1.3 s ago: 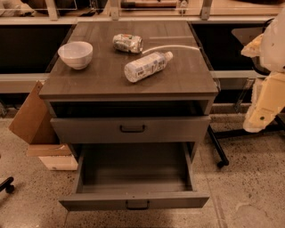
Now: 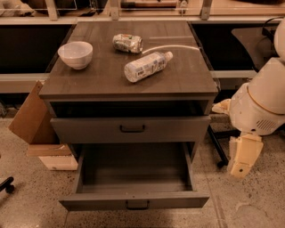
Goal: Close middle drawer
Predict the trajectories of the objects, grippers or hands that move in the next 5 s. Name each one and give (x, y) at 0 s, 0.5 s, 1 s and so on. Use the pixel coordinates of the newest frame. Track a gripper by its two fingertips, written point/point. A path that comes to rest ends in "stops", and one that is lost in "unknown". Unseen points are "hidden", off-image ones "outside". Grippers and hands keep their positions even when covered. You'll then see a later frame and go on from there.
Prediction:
robot gripper: (213, 109)/(233, 175) (211, 111)/(232, 177) (204, 123)/(226, 191) (196, 142)/(218, 211) (190, 163)/(207, 223) (186, 184)/(195, 226) (186, 203)/(189, 213) (186, 205)/(188, 211) (187, 208)/(189, 212) (187, 211)/(188, 215) (186, 212)/(187, 216)

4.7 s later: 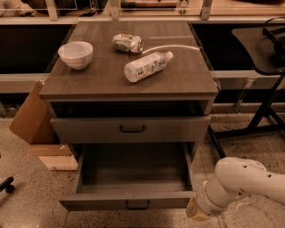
gray drawer with black handle: (135, 176) (135, 176) (135, 176) (135, 170) (135, 170) (135, 166) (135, 162) (135, 159) (135, 155) (135, 152) (135, 148)
robot gripper: (187, 212)/(188, 216) (184, 212)/(185, 215) (178, 211)/(179, 215) (174, 205)/(175, 209) (172, 201)/(174, 205) (171, 193)/(173, 197) (171, 185)/(172, 188) (169, 180)/(170, 183) (167, 175)/(168, 178) (167, 168)/(168, 172) (167, 162)/(168, 165)

